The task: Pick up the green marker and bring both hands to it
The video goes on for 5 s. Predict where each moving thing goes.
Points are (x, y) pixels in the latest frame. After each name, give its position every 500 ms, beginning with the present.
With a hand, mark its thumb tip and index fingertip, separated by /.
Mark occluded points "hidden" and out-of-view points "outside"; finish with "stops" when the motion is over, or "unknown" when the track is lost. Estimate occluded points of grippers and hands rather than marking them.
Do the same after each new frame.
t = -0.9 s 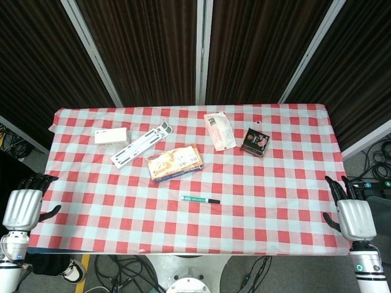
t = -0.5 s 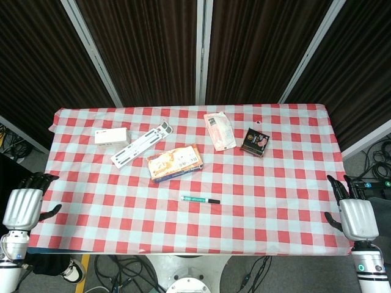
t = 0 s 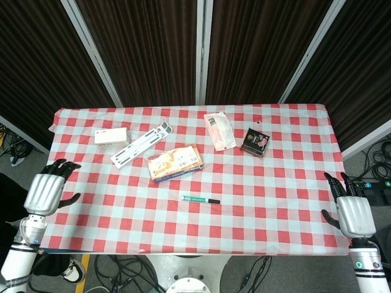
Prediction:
green marker: (199, 200) (199, 200) (199, 200) (199, 200) (199, 200) (198, 200) (198, 199) (199, 195) (208, 188) (216, 188) (216, 187)
black marker cap: (214, 201) (214, 201) (214, 201) (214, 201) (214, 201) (214, 202) (214, 201) (215, 194) (225, 187) (233, 187) (233, 186)
left robot hand: (79, 194)/(81, 166) (137, 195)/(142, 170) (177, 200)/(184, 180) (184, 205)/(190, 189) (186, 204)/(192, 192) (186, 203)/(191, 195) (187, 202)/(191, 195) (188, 199)/(192, 192) (197, 194)/(200, 185) (204, 193)/(207, 185) (204, 192)/(207, 183)
right robot hand: (323, 211)/(325, 173) (316, 208)/(317, 171) (312, 208)/(312, 171) (312, 209)/(313, 173) (313, 210)/(314, 174) (313, 210)/(314, 175) (314, 210)/(315, 175) (314, 208)/(316, 173) (292, 195)/(288, 170) (249, 189)/(242, 173) (236, 192)/(228, 179)

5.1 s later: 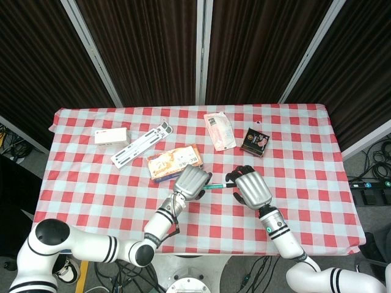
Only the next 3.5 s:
green marker: (216, 186) (216, 187) (217, 189) (215, 190) (212, 189) (197, 190) (187, 195) (186, 196)
black marker cap: (232, 186) (233, 186) (233, 187) (232, 188) (236, 186) (249, 188) (252, 194) (254, 195)
left robot hand: (204, 191)/(206, 183) (205, 192)/(208, 184) (205, 194)/(208, 186) (204, 195)/(207, 187) (201, 194)/(203, 186) (187, 195)/(190, 187) (178, 199)/(183, 184) (155, 184)/(159, 165)
right robot hand: (235, 193)/(227, 180) (234, 192)/(228, 183) (233, 190)/(229, 184) (233, 191)/(230, 185) (236, 190)/(234, 183) (249, 192)/(247, 185) (252, 198)/(248, 184) (271, 204)/(266, 179)

